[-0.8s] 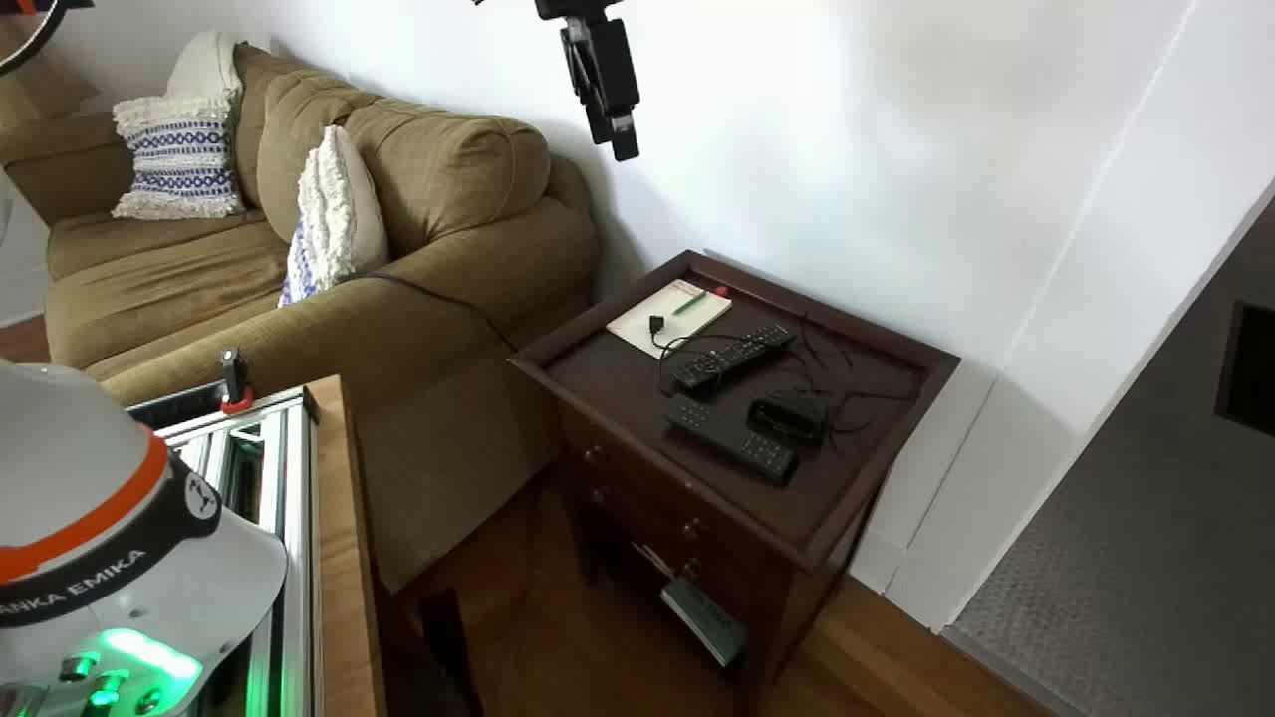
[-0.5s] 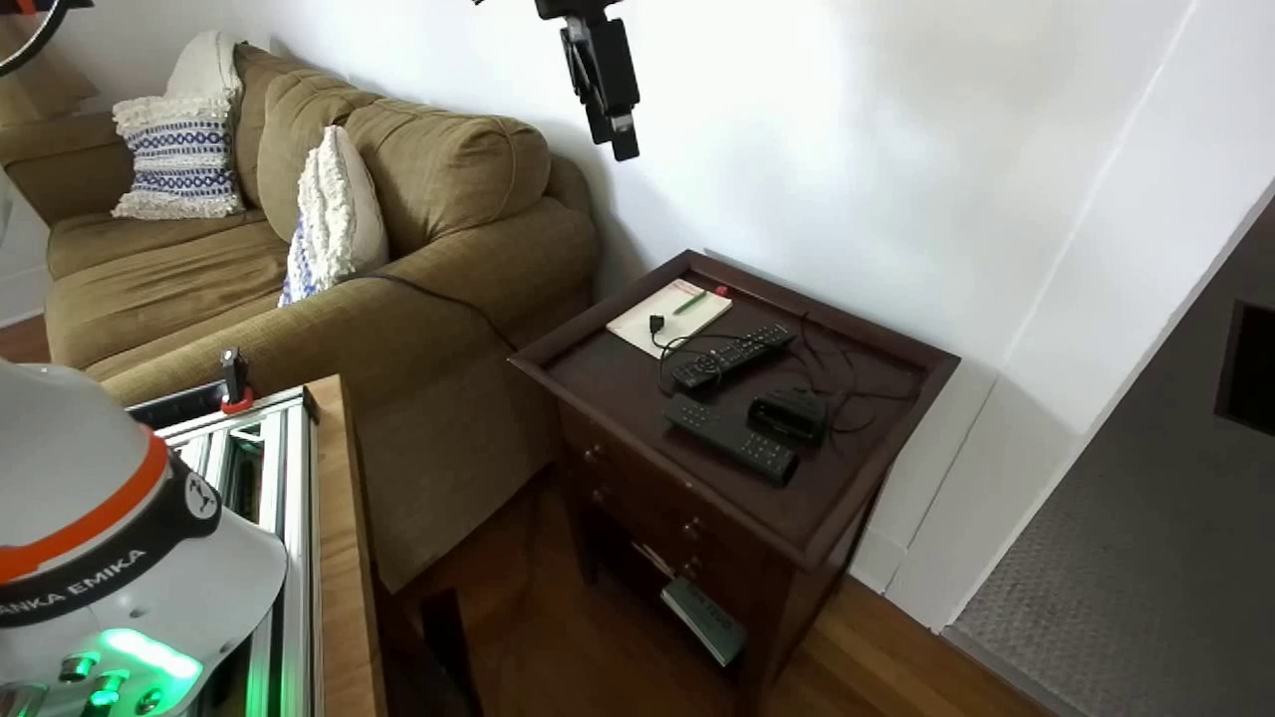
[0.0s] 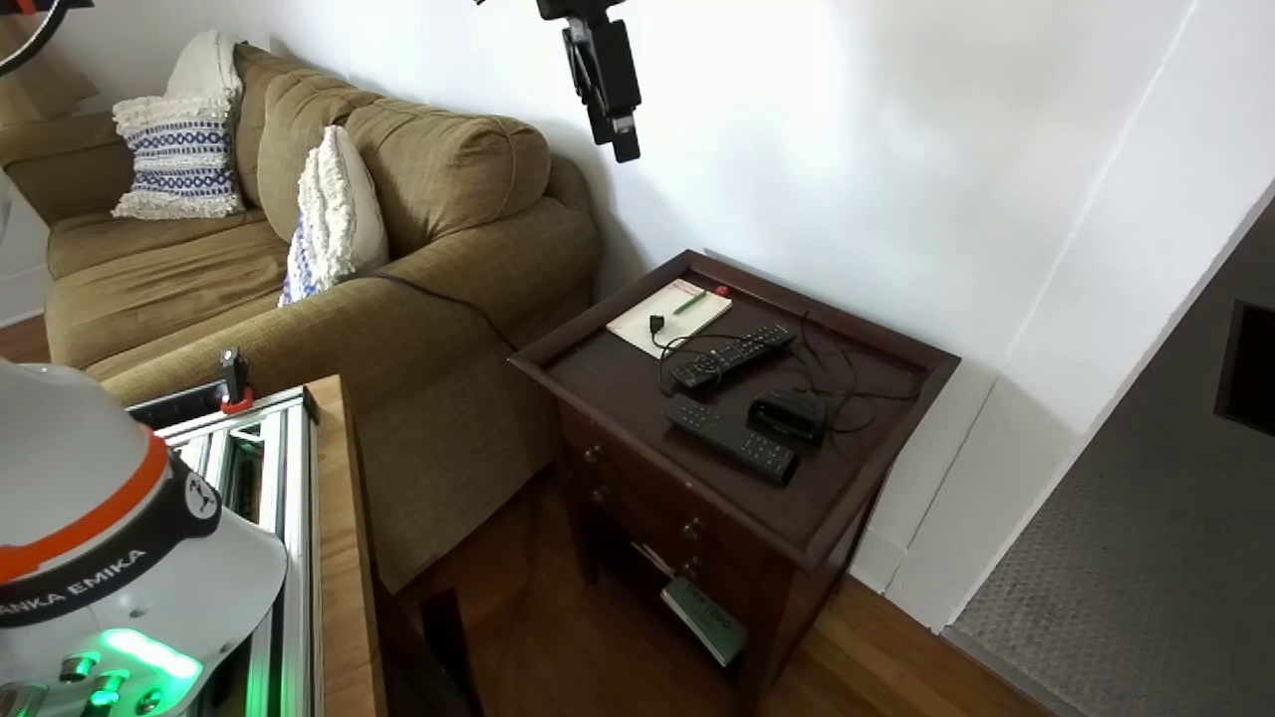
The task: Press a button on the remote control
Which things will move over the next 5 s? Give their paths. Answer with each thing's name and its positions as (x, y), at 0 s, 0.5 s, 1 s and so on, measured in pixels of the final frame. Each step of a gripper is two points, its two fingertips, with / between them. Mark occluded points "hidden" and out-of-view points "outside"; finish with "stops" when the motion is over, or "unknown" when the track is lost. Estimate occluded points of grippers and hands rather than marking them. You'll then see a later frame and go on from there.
gripper: (633, 160)/(610, 145) (689, 221)/(664, 187) (733, 284)/(711, 256) (765, 316)/(761, 311) (780, 335)/(780, 334) (794, 338)/(794, 338) (794, 357)/(794, 357) (790, 371)/(790, 371) (801, 386)/(801, 385) stops

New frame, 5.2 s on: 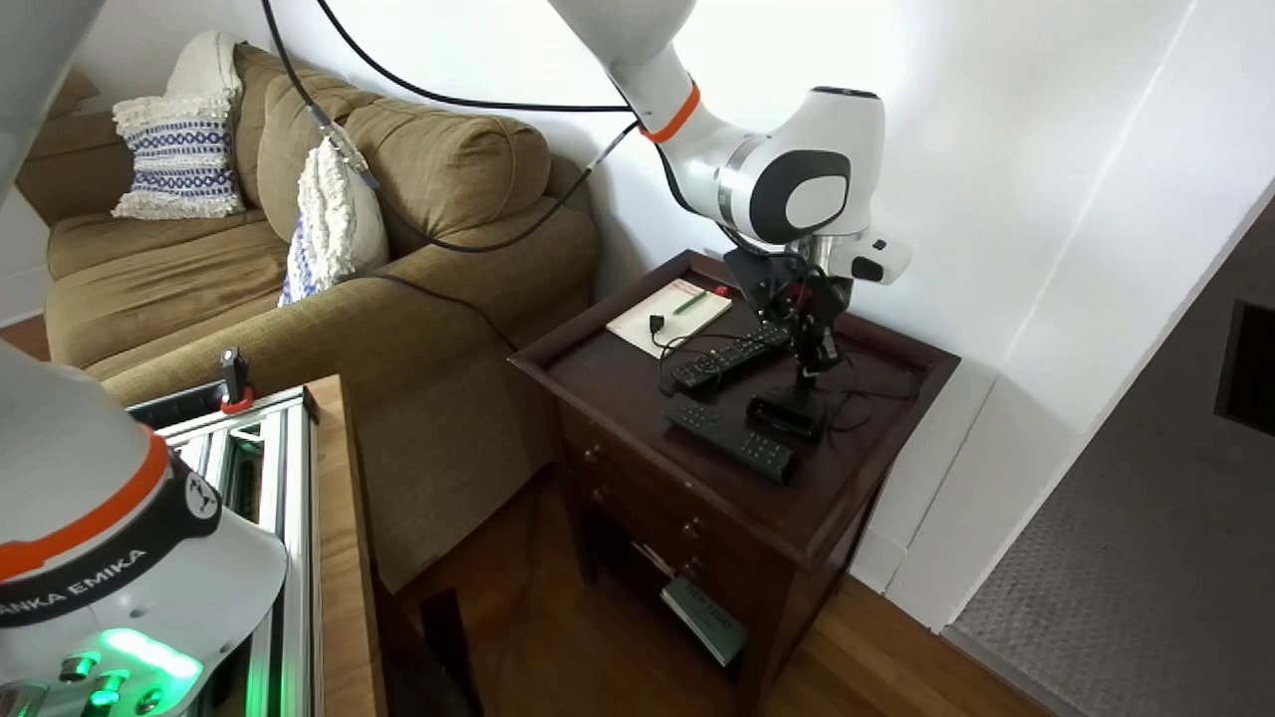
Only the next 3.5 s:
gripper: (807, 387)/(807, 386) (806, 387)/(806, 386) (807, 387)/(806, 387) (809, 388)/(809, 388) (827, 375)/(827, 375) (809, 312)/(808, 312) (779, 294)/(775, 289) (786, 297)/(758, 277)

